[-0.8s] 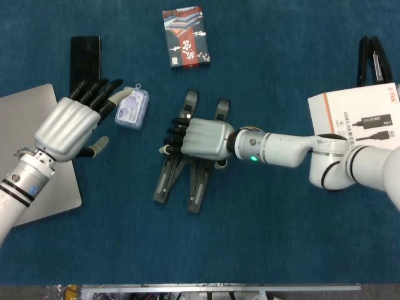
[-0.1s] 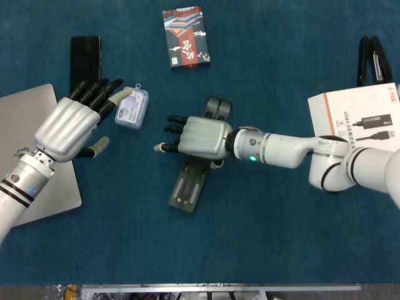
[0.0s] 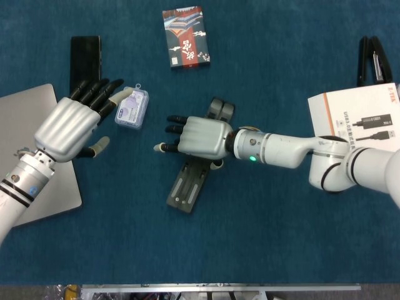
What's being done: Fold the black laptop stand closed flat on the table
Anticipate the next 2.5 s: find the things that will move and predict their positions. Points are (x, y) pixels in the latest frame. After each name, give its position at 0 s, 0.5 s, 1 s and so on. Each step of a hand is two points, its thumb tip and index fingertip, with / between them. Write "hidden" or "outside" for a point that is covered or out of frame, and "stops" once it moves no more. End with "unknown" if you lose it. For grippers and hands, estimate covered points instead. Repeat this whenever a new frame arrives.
left robot hand: (107, 139)/(131, 90) (105, 135)/(130, 85) (81, 117)/(102, 65) (45, 111)/(54, 54) (28, 119)/(30, 61) (19, 129)/(16, 70)
right robot hand: (211, 167)/(156, 148) (216, 154)/(161, 131) (282, 118)/(242, 70) (361, 107)/(348, 43) outside outside

